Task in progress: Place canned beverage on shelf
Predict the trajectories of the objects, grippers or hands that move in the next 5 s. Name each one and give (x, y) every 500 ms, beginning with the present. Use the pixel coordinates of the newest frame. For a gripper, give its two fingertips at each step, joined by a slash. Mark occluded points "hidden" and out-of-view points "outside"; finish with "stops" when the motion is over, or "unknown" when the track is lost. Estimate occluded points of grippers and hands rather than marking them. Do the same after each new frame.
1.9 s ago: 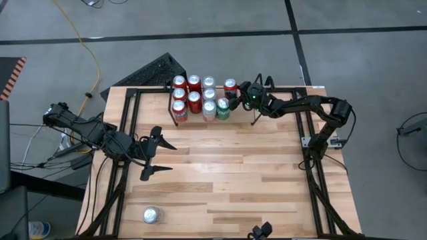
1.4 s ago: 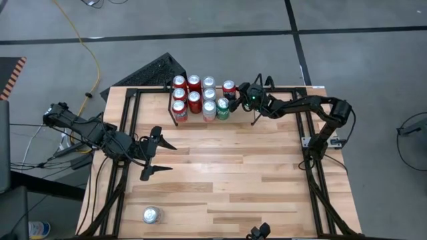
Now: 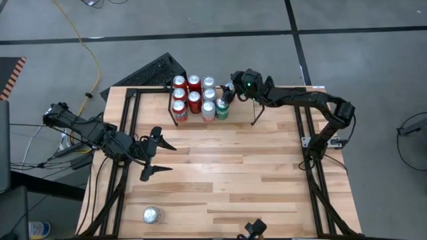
robot's left gripper: (177, 151)/(173, 169) (177, 150)/(173, 168) (177, 151)/(173, 169) (177, 151)/(173, 168) (176, 151)/(173, 168) (176, 151)/(173, 168) (176, 151)/(173, 168) (174, 154)/(169, 172) (165, 149)/(160, 167) stops
robot's right gripper: (221, 85)/(230, 76) (241, 85)/(242, 84) (233, 97)/(233, 97) (230, 91)/(230, 91) (232, 92)/(232, 92) (231, 91)/(231, 91) (229, 90)/(229, 90) (235, 86)/(235, 86) (237, 84)/(237, 84) (233, 87)/(233, 87) (231, 83)/(231, 83)

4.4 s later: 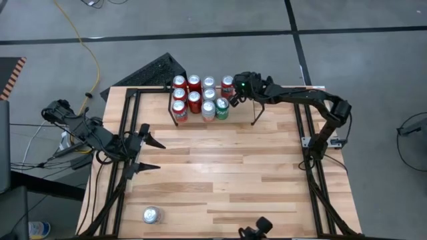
robot's left gripper: (166, 148)/(161, 167) (166, 147)/(162, 165) (166, 148)/(161, 166) (163, 158)/(155, 176) (160, 163)/(149, 182) (160, 163)/(148, 181) (166, 162)/(160, 179) (166, 166)/(162, 183) (152, 182)/(149, 198) (152, 208)/(149, 226) (153, 208)/(151, 226)
robot's right gripper: (234, 87)/(234, 87) (231, 86)/(231, 86) (230, 87)/(230, 87) (195, 165)/(194, 148) (167, 204)/(164, 183) (154, 221)/(149, 200) (155, 218)/(150, 198) (156, 214)/(153, 194) (179, 203)/(176, 185) (186, 194)/(184, 176) (183, 189)/(182, 172)

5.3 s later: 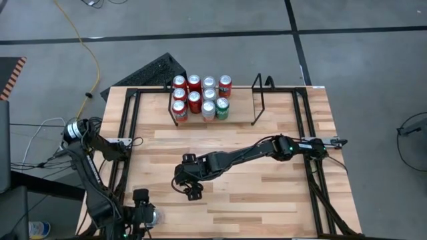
silver soda can: (154, 216) (155, 217) (157, 213) (176, 185) (207, 155) (219, 128) (236, 113) (241, 105) (240, 106) (237, 106) (236, 108)
robot's left gripper: (156, 209)/(153, 227) (156, 210)/(153, 225) (160, 207)/(158, 220) (180, 181)/(177, 193) (208, 145)/(206, 157) (217, 119)/(216, 132) (234, 105)/(233, 118) (245, 98)/(243, 109) (244, 99)/(242, 110) (241, 98)/(239, 108) (241, 102)/(238, 112)
robot's right gripper: (183, 190)/(182, 172) (186, 193)/(183, 176) (204, 189)/(202, 169) (227, 169)/(231, 147) (243, 158)/(248, 137) (242, 156)/(248, 135) (240, 153)/(246, 133) (245, 167)/(251, 147) (243, 165)/(250, 146) (240, 159)/(249, 140) (240, 159)/(249, 140)

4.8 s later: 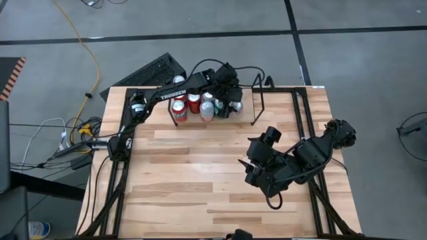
robot's left gripper: (240, 100)/(238, 109) (241, 101)/(238, 113) (242, 94)/(238, 109) (190, 83)/(187, 104) (147, 113)/(139, 135) (156, 124)/(152, 144) (157, 120)/(155, 140) stops
robot's right gripper: (240, 159)/(249, 140) (240, 159)/(249, 140) (241, 160)/(249, 141) (242, 122)/(252, 105) (236, 110)/(242, 94) (221, 91)/(227, 80) (220, 87)/(220, 87) (217, 87)/(217, 87) (216, 90)/(216, 90) (213, 92)/(213, 92) (233, 93)/(233, 93)

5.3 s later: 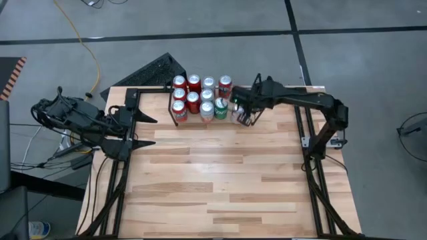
robot's right gripper: (249, 106)/(249, 106) (245, 117)/(245, 117) (239, 112)/(239, 112) (239, 110)/(239, 110) (246, 98)/(246, 98) (245, 102)/(245, 102) (240, 105)/(240, 105) (252, 101)/(252, 101) (244, 103)/(244, 103) (247, 104)/(247, 104) (239, 106)/(239, 106)

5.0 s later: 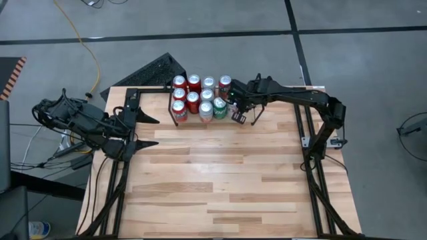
robot's right gripper: (239, 106)/(239, 106) (240, 102)/(240, 102) (201, 115)/(203, 105) (173, 114)/(177, 99) (176, 113)/(180, 99) (175, 114)/(179, 101) (175, 115)/(179, 103) (179, 114)/(180, 110) (177, 114)/(177, 111) (177, 118)/(180, 102) (177, 115)/(180, 99)

